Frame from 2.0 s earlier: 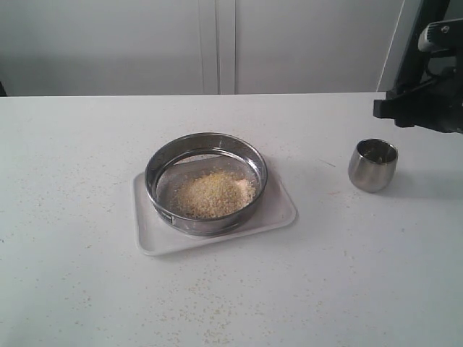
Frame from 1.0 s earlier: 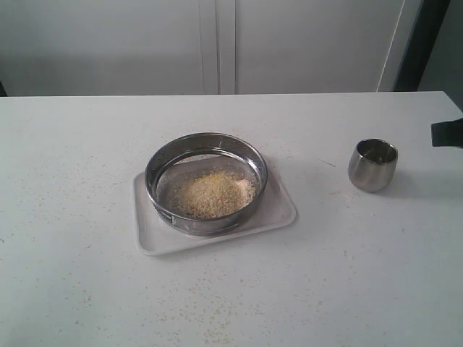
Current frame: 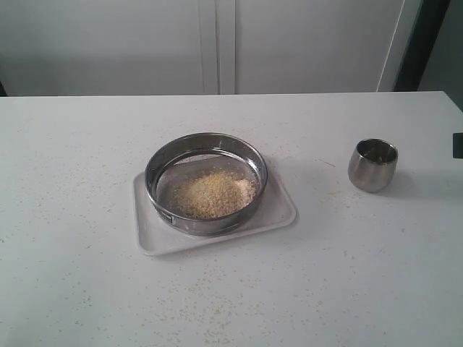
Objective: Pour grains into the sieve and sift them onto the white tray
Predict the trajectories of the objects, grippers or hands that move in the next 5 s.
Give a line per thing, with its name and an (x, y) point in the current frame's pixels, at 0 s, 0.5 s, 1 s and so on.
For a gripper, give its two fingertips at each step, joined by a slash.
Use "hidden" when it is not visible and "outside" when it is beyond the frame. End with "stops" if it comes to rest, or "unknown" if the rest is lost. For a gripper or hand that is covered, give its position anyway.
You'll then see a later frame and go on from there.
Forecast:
robot's left gripper: outside outside outside outside outside outside (51, 179)/(54, 178) (130, 155)/(133, 155) (136, 144)/(139, 143) (143, 150)/(152, 148) (142, 169)/(164, 169)

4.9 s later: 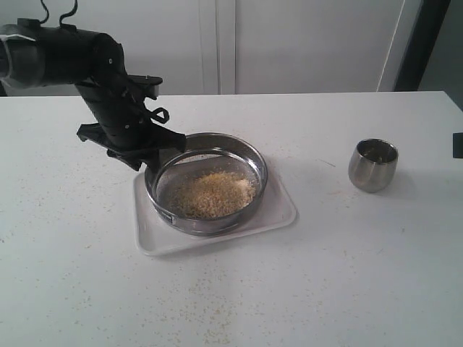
round metal sieve: (206, 184) (206, 184) (207, 184) (209, 185) (209, 188) (206, 188) (206, 182) (198, 179) (184, 177) (195, 181) (199, 172)
robot's left gripper: (141, 164)/(163, 164) (147, 175)/(169, 175) (150, 183)/(171, 182) (158, 181)/(168, 180) (157, 176)/(165, 175) (154, 174)/(162, 173) (154, 167)/(163, 167) (144, 169)/(152, 167) (139, 167)/(148, 166) (143, 172)/(151, 170) (149, 167)/(157, 165)

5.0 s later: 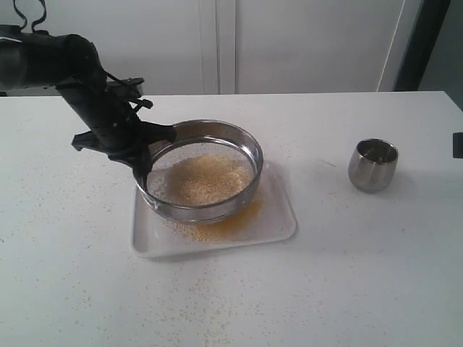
round metal sieve: (199, 172) (220, 179) (217, 179) (208, 171) (213, 177) (228, 184) (223, 181) (209, 164) (195, 168) (210, 165) (215, 169)
robot's left gripper: (149, 167)/(157, 165) (164, 166)/(172, 164) (157, 165)/(166, 163) (155, 169)/(163, 167) (165, 170)/(173, 169) (165, 173)/(174, 171) (148, 167)/(157, 165) (156, 163)/(162, 161) (163, 165)/(169, 163) (166, 167)/(172, 165) (146, 168)/(152, 166)

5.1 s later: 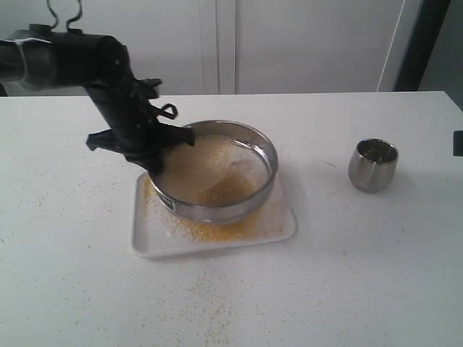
round metal sieve: (213, 172) (234, 176) (219, 170) (219, 172) (205, 176) (213, 178) (218, 175) (210, 158) (207, 160) (191, 154) (195, 158)
robot's left gripper: (161, 167)/(168, 166) (171, 166)/(177, 165) (150, 169)/(157, 168) (151, 164)/(157, 162) (159, 166)/(165, 165) (162, 168)/(168, 167) (148, 154)/(155, 153) (151, 142)/(157, 141) (157, 161)/(164, 160) (170, 160)/(176, 159) (160, 169)/(167, 169)

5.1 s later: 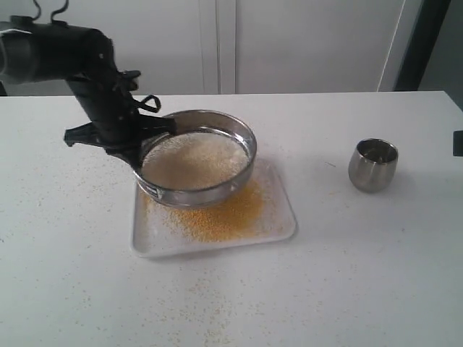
round metal sieve: (195, 159) (200, 166) (198, 160) (193, 163) (188, 167) (201, 173) (201, 172) (187, 163) (188, 172) (222, 186) (217, 199)
robot's left gripper: (145, 162)/(151, 161) (149, 161)/(155, 160) (153, 166)/(159, 164) (168, 174)/(174, 174) (158, 177)/(165, 176) (136, 165)/(142, 164) (150, 162)/(156, 161) (165, 178)/(171, 177) (157, 174)/(163, 174) (150, 167)/(156, 166) (158, 182)/(165, 182)

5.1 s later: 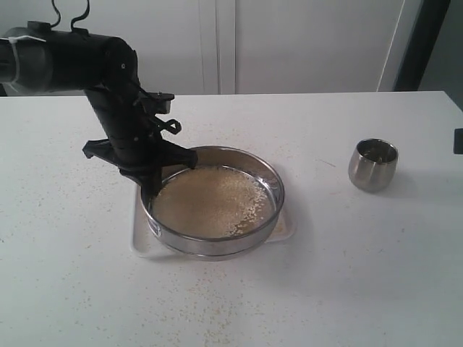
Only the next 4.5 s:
round metal sieve: (213, 202) (214, 214) (273, 229) (332, 244) (365, 262) (382, 276) (380, 269) (381, 270) (382, 274) (382, 277)
robot's left gripper: (156, 184)/(162, 184) (163, 176)/(169, 178) (222, 183)/(228, 185) (272, 196)/(278, 199) (321, 208)/(328, 211) (330, 223)/(337, 226) (328, 213)/(334, 216) (329, 213)/(335, 217) (324, 207)/(347, 218) (323, 207)/(347, 219)

